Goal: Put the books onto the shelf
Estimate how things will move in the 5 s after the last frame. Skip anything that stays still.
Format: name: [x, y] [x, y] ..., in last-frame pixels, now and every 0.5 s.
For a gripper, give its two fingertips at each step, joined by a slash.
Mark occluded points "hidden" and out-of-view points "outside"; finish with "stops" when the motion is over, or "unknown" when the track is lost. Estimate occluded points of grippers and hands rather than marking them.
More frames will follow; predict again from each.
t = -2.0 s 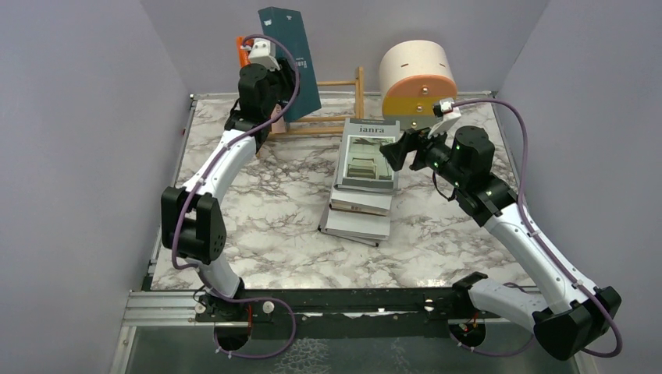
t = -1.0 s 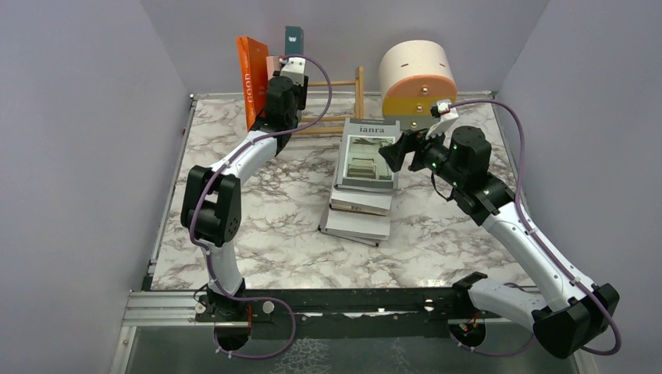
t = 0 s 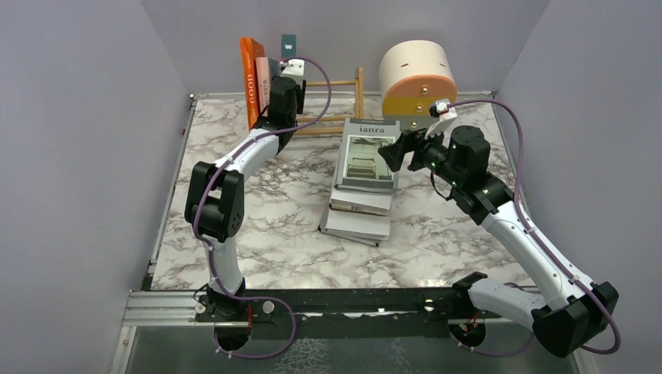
grey ianra book: [368, 155] [368, 155] [368, 155] [368, 155] [368, 155] [368, 155] [368, 155] [364, 154] [358, 153] stops
robot's left gripper: [281, 93]/[292, 94] [280, 93]/[291, 94] [279, 93]/[290, 94] [273, 92]/[293, 93] [254, 61]/[280, 59] [315, 114]/[335, 116] [325, 140]/[342, 141] [335, 151]/[351, 151] [329, 153]/[342, 152] [334, 156]/[346, 155] [339, 157]/[349, 156]
robot's right gripper: [380, 148]/[404, 141] [380, 148]/[404, 141] [380, 148]/[404, 141] [380, 148]/[404, 141] [376, 152]/[401, 146] [375, 159]/[400, 155] [376, 162]/[398, 159] [375, 163]/[392, 160] [371, 164]/[386, 161] [369, 163]/[384, 160] [366, 161]/[381, 158]

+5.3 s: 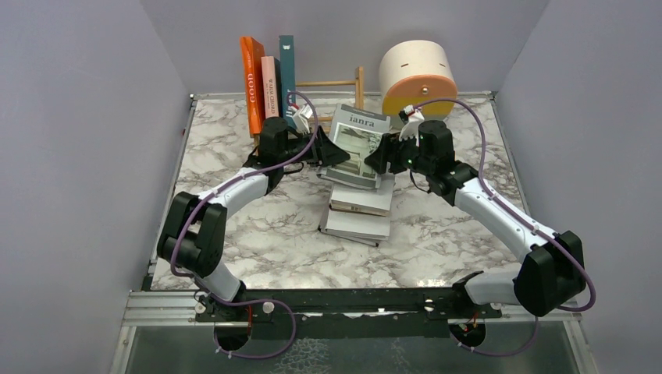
grey ianra book: [355, 147] [342, 114] [319, 74] [304, 58] [308, 73] [306, 84] [300, 87] [296, 90] stops
robot's left gripper: [343, 155]/[349, 155] [345, 146]/[347, 146] [305, 83]/[310, 83] [304, 73]/[310, 73] [307, 90]/[312, 90] [300, 94]/[306, 95] [293, 100]/[298, 100] [292, 103]/[298, 103] [293, 105]/[298, 105] [289, 106]/[302, 106] [285, 102]/[302, 102]
robot's right gripper: [365, 160]/[379, 156] [370, 151]/[390, 145] [381, 153]/[406, 147] stops

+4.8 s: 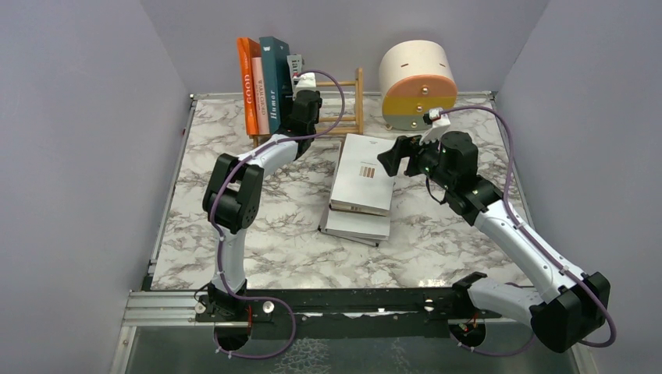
white Afternoon tea book: [364, 175] [364, 175] [364, 175] [364, 175] [363, 173] [362, 172] [361, 170] [359, 169] [357, 168] [354, 166] [350, 163]
robot's left gripper: [286, 107]/[303, 107] [278, 80]/[298, 79] [319, 123]/[335, 124] [329, 154]/[344, 156] [334, 163]/[350, 164] [332, 168]/[345, 168] [336, 170]/[348, 169] [335, 170]/[346, 169] [334, 172]/[343, 170] [340, 173]/[347, 171] [343, 172]/[346, 170]
robot's right gripper: [379, 155]/[404, 149] [379, 157]/[404, 152] [377, 169]/[400, 166] [374, 185]/[394, 182] [372, 186]/[390, 183] [372, 185]/[389, 182] [370, 182]/[387, 179] [366, 179]/[383, 175] [365, 176]/[381, 172] [362, 179]/[377, 174] [358, 180]/[374, 175]

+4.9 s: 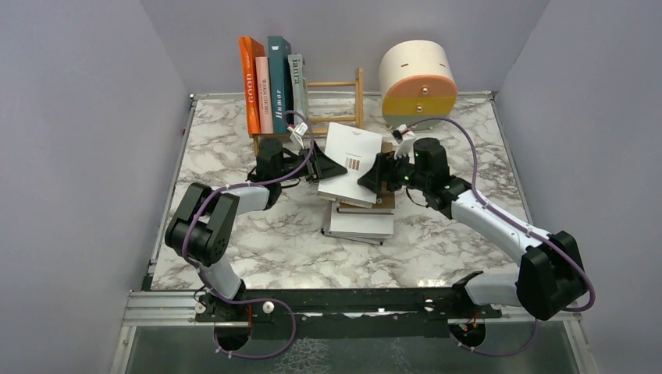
white Afternoon tea book: [350, 164] [351, 156] [337, 114] [326, 83] [323, 79] [320, 77] [316, 84] [315, 90] stops
robot's left gripper: [342, 172]/[347, 170] [342, 167]/[345, 165] [328, 127]/[331, 128] [301, 62]/[313, 63] [316, 76]/[329, 77] [312, 89]/[324, 90] [309, 96]/[321, 97] [307, 103]/[319, 104] [304, 106]/[320, 107] [302, 101]/[319, 101] [297, 76]/[317, 75]
robot's right gripper: [359, 181]/[374, 176] [357, 175]/[373, 170] [372, 162]/[395, 155] [378, 162]/[402, 155] [378, 166]/[402, 160] [378, 167]/[402, 161] [378, 167]/[403, 161] [378, 168]/[403, 161] [378, 168]/[403, 161] [378, 168]/[403, 161] [376, 174]/[400, 169]

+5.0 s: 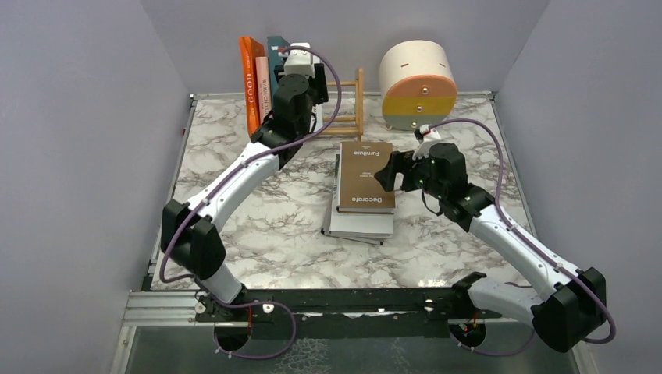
brown Decorate Furniture book: [366, 178] [365, 178] [364, 178] [363, 177] [361, 176] [359, 176] [358, 175] [356, 175] [355, 175] [352, 174] [346, 173]
robot's left gripper: [297, 76]/[317, 76] [318, 149]/[334, 150] [328, 175]/[343, 176] [325, 176]/[341, 176] [327, 181]/[340, 179] [334, 183]/[344, 180] stops
robot's right gripper: [376, 174]/[400, 169] [373, 179]/[397, 176] [371, 184]/[392, 181] [369, 186]/[388, 183] [368, 184]/[387, 181] [366, 182]/[384, 179] [363, 181]/[380, 177] [362, 181]/[379, 178] [361, 184]/[377, 180] [359, 186]/[374, 181] [352, 187]/[367, 181]

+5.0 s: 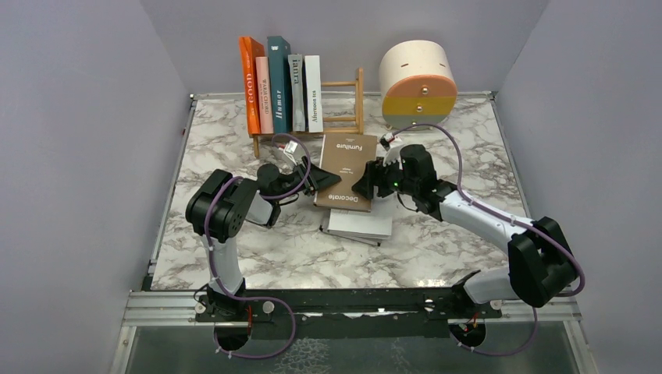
brown Decorate Furniture book: [345, 173] [344, 142] [342, 111] [339, 82] [333, 75] [331, 80] [326, 82] [329, 84] [324, 87] [323, 90] [324, 93]
robot's left gripper: [336, 180]/[340, 177] [336, 176]/[337, 175] [331, 146]/[334, 146] [330, 91]/[337, 92] [329, 86]/[337, 86] [320, 93]/[328, 94] [319, 91]/[326, 91] [323, 95]/[330, 95] [319, 93]/[326, 94] [317, 98]/[324, 98] [318, 104]/[324, 104]
robot's right gripper: [352, 187]/[367, 181] [350, 187]/[365, 180] [360, 172]/[382, 161] [378, 166]/[405, 160] stops

